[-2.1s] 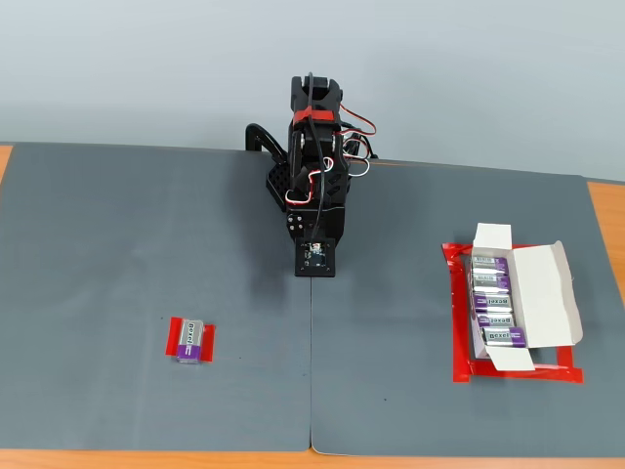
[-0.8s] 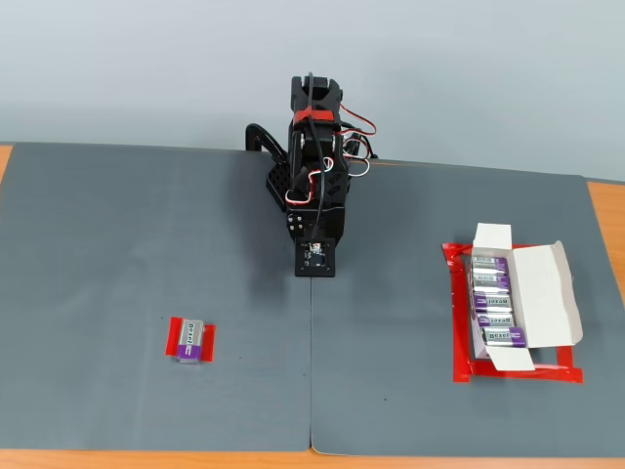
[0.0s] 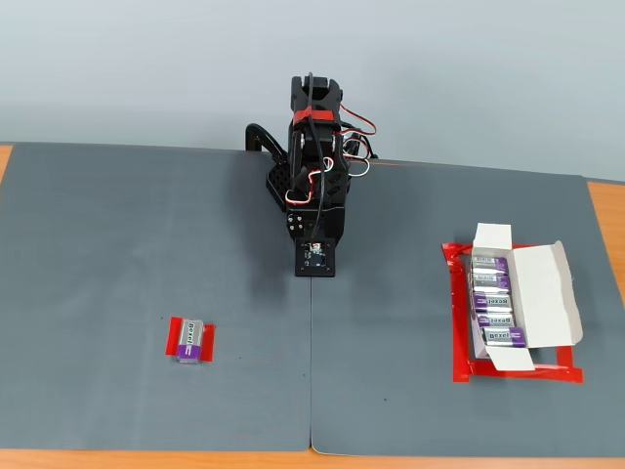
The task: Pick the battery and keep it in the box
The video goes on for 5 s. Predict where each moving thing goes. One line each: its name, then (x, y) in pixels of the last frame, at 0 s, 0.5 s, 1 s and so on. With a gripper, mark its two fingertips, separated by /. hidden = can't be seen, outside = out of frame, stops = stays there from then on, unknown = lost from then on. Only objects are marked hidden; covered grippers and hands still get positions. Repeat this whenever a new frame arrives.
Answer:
gripper: (311, 277)/(311, 277) (312, 277)/(311, 277) (314, 279)/(314, 279) (290, 295)/(290, 295) (215, 314)/(215, 314) (205, 327)/(194, 325) (203, 332)/(168, 325) (203, 342)/(166, 337) (204, 345)/(168, 339) stops

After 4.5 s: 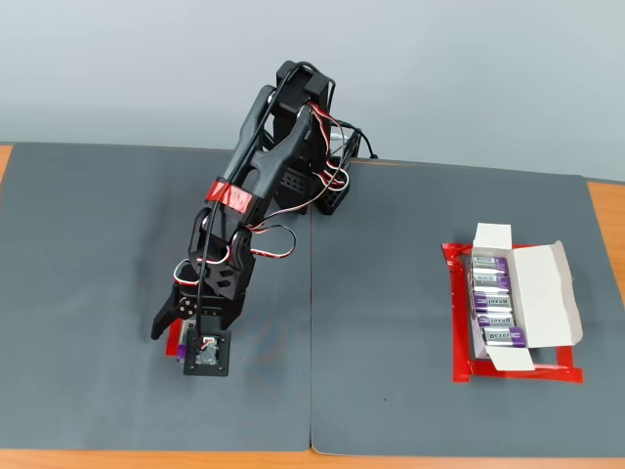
purple and silver 9V battery: (190, 341) (190, 341) (190, 341) (191, 341) (191, 341) (192, 341) (192, 341) hidden (236, 352) (349, 351) (411, 330)
gripper: (202, 348)/(166, 343) (202, 348)/(166, 343) (202, 348)/(166, 343) (200, 347)/(182, 344) (200, 347)/(182, 344) (199, 347)/(185, 344) (199, 347)/(185, 344) (202, 352)/(188, 348) (231, 358)/(215, 354) (341, 361)/(326, 363) (454, 324)/(444, 331)

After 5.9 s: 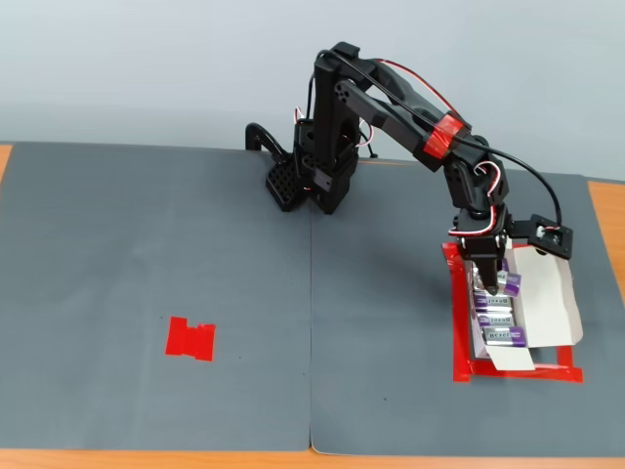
purple and silver 9V battery: (497, 282) (498, 283) (498, 285) (498, 292) (497, 300) stops
gripper: (504, 280)/(501, 289) (506, 278)/(504, 288) (508, 282)/(505, 292) (508, 283)/(503, 303) (518, 270)/(517, 273) (495, 269)/(492, 271) (392, 269)/(388, 270) (344, 261)/(341, 261) (312, 275)/(309, 275) (309, 296)/(306, 295) (308, 278)/(305, 278)

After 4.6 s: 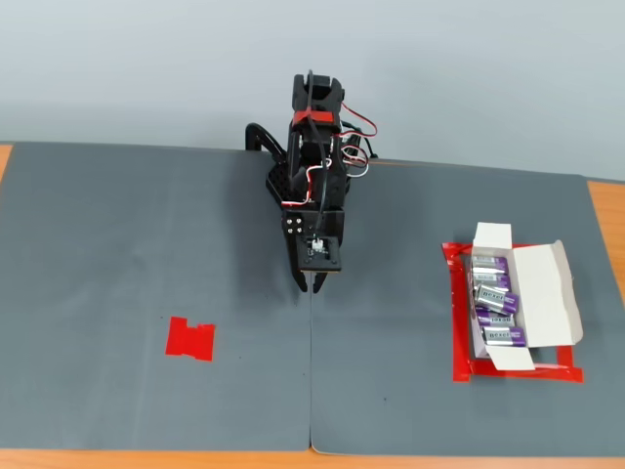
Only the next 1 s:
gripper: (308, 295)/(305, 295) (308, 277)/(305, 277) (308, 277)/(305, 277)

